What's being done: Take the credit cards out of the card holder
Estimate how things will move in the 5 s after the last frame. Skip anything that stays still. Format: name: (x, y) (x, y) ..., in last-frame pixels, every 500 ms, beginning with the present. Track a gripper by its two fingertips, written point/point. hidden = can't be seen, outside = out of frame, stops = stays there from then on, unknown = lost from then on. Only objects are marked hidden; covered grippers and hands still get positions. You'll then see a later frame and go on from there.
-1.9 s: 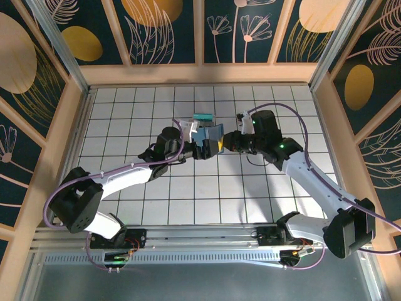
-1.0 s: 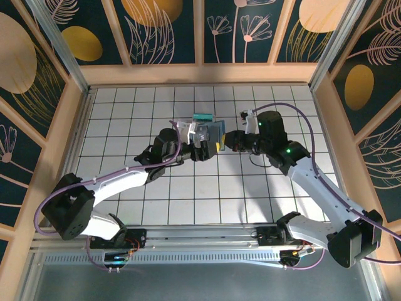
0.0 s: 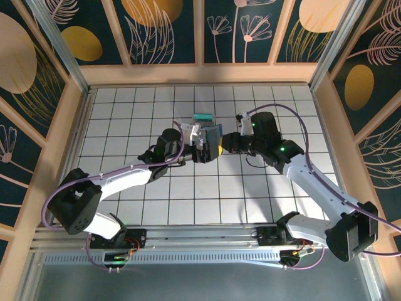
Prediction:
robot's left gripper: (209, 144)/(222, 147) (208, 143)/(217, 145) (204, 141)/(218, 144) (205, 142)/(215, 143) (209, 144)/(210, 144) (209, 145)/(209, 145) (209, 144)/(210, 144) (209, 144)/(210, 144) (210, 144)/(210, 144) (210, 144)/(211, 144) (206, 144)/(216, 146)
robot's right gripper: (221, 142)/(221, 142) (221, 142)/(222, 142) (224, 138)/(225, 138) (224, 137)/(225, 137) (226, 137)/(226, 137) (229, 132)/(230, 132) (225, 131)/(226, 131) stops

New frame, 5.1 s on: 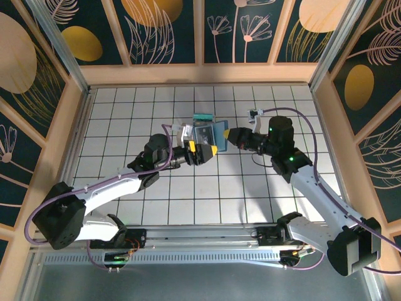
blue card holder: (211, 137) (211, 137) (206, 154) (206, 167) (211, 172) stops
teal credit card: hidden (206, 139) (200, 155) (199, 168) (204, 171) stops
robot's left gripper: (206, 143)/(216, 146) (207, 144)/(212, 145) (202, 155)/(203, 155) (199, 172)/(200, 171) (204, 175)/(205, 174) (193, 175)/(201, 172) (193, 176)/(197, 176) (188, 168)/(194, 166) (191, 169)/(197, 168) stops
robot's right gripper: (225, 133)/(225, 133) (225, 133)/(226, 133) (237, 141)/(249, 145) (227, 152)/(234, 153) (214, 163)/(216, 163) (216, 172)/(217, 172) (217, 168)/(218, 168) (217, 161)/(221, 162) (210, 163)/(216, 165) (210, 170)/(215, 172) (209, 171)/(211, 172)

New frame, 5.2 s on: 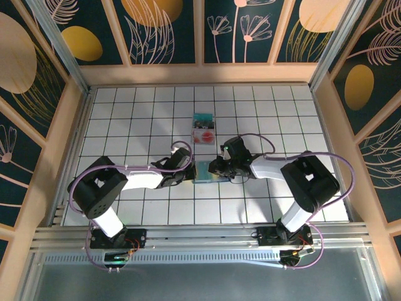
teal credit card: (204, 171) (205, 170) (205, 169) (206, 168) (209, 169) (210, 169) (210, 169) (215, 168) (225, 164) (228, 156) (222, 141)
robot's left gripper: (194, 169)/(195, 169) (195, 169)/(195, 169) (195, 169)/(195, 169) (195, 169)/(195, 169) (192, 169)/(198, 168) (192, 163)/(210, 164) (196, 167)/(206, 168) (195, 167)/(205, 168) (194, 167)/(206, 168) (187, 156)/(208, 156) (187, 145)/(202, 143)
robot's right gripper: (209, 170)/(211, 171) (208, 168)/(210, 169) (209, 167)/(210, 168) (214, 165)/(214, 165) (217, 168)/(217, 169) (217, 168)/(217, 169) (214, 167)/(216, 168) (221, 167)/(221, 167) (229, 163)/(229, 163) (232, 156)/(232, 156) (229, 142)/(229, 142)

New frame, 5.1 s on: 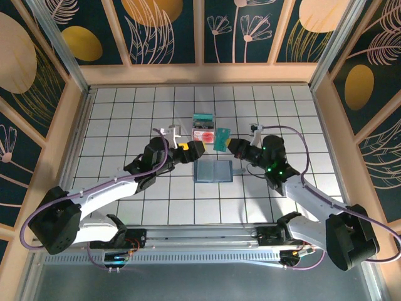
teal credit card: (221, 139) (208, 138) (203, 133) (198, 116) (202, 106) (205, 115) stops
robot's left gripper: (190, 143)/(204, 142) (200, 140)/(210, 139) (204, 135)/(204, 135) (194, 115)/(194, 115) (200, 110)/(200, 110) (202, 115)/(202, 115) (202, 109)/(202, 109) (202, 111)/(202, 111) (202, 108)/(202, 108) (202, 109)/(202, 109) (202, 112)/(202, 112)
robot's right gripper: (227, 141)/(227, 141) (212, 140)/(212, 140) (210, 138)/(211, 138) (221, 131)/(230, 132) (234, 133)/(249, 137) (244, 131)/(260, 137) stops

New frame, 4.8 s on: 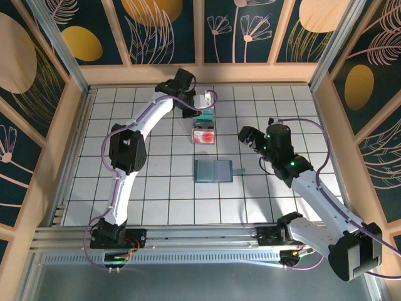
robot's left gripper: (202, 109)/(202, 109) (202, 113)/(202, 113) (202, 116)/(202, 116) (202, 117)/(202, 117) (200, 116)/(201, 118) (199, 113)/(200, 118) (193, 99)/(196, 110) (161, 104)/(179, 123) (131, 123)/(155, 124) (125, 131)/(148, 126) (126, 131)/(148, 126)
robot's right gripper: (244, 132)/(259, 139) (244, 132)/(259, 139) (244, 132)/(260, 139) (244, 131)/(260, 139) (244, 131)/(260, 138) (245, 131)/(261, 138) (235, 142)/(251, 147) (219, 157)/(235, 159) (197, 169)/(215, 167) (201, 174)/(215, 171) (202, 172)/(212, 171)

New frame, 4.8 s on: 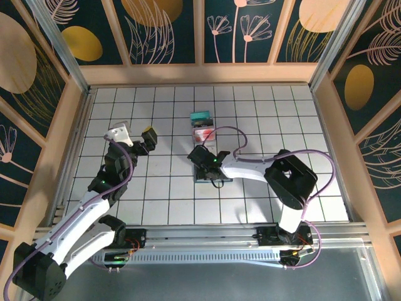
robot's left gripper: (126, 131)/(148, 126) (130, 132)/(152, 128) (146, 140)/(167, 138) (158, 148)/(181, 148) (171, 159)/(194, 163) (171, 164)/(193, 166) (168, 171)/(189, 170) (169, 174)/(190, 173) stops
robot's right gripper: (202, 173)/(213, 171) (201, 173)/(207, 172) (202, 174)/(210, 172) (210, 169)/(218, 167) (222, 171)/(229, 171) (228, 160)/(235, 160) (212, 167)/(216, 167) (204, 170)/(208, 170) (201, 171)/(206, 171) (202, 171)/(206, 172) (205, 171)/(208, 171)

